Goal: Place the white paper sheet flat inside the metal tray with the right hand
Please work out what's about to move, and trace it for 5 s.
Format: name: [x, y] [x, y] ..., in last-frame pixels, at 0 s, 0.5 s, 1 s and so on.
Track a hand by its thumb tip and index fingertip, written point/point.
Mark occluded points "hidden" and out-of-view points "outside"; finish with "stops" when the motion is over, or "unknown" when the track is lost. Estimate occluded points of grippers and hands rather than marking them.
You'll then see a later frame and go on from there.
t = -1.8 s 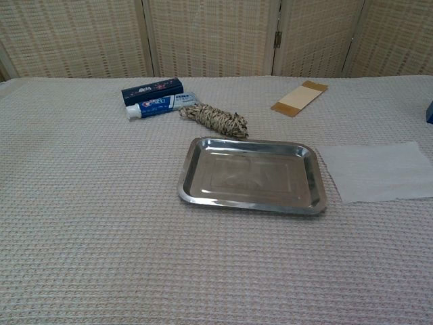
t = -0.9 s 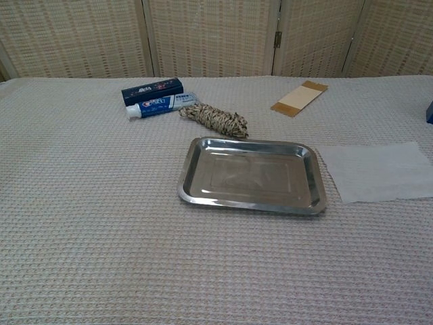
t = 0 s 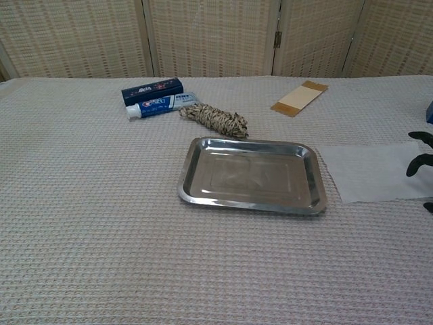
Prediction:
white paper sheet: [381, 172] [381, 170] [380, 143] [320, 119] [253, 146] [226, 173] [228, 179] [246, 188] [256, 193] stops
right robot hand: [424, 204]/[409, 175] [413, 189]/[408, 181] [409, 143]/[407, 137] [346, 112]/[345, 108] [276, 144]/[274, 140] [250, 181]/[242, 168] [255, 193]/[237, 154] [281, 200]/[252, 147] [295, 214]/[260, 162] [299, 219]/[257, 164] [295, 213]/[251, 162]

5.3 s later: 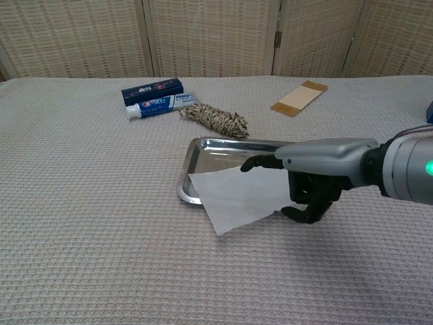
white paper sheet: [256, 192] [255, 191] [256, 183] [258, 176] [260, 172] [260, 171] [260, 171] [257, 173] [247, 175] stops
right robot hand: [282, 210]/[242, 171] [270, 214]/[237, 193] [263, 214]/[236, 196] [258, 203]/[235, 186] [253, 192]/[231, 176] [317, 179]/[289, 161] [339, 191]/[310, 172] [334, 205]/[305, 187] [322, 216]/[292, 197] [318, 220]/[288, 200] [325, 214]/[294, 194]

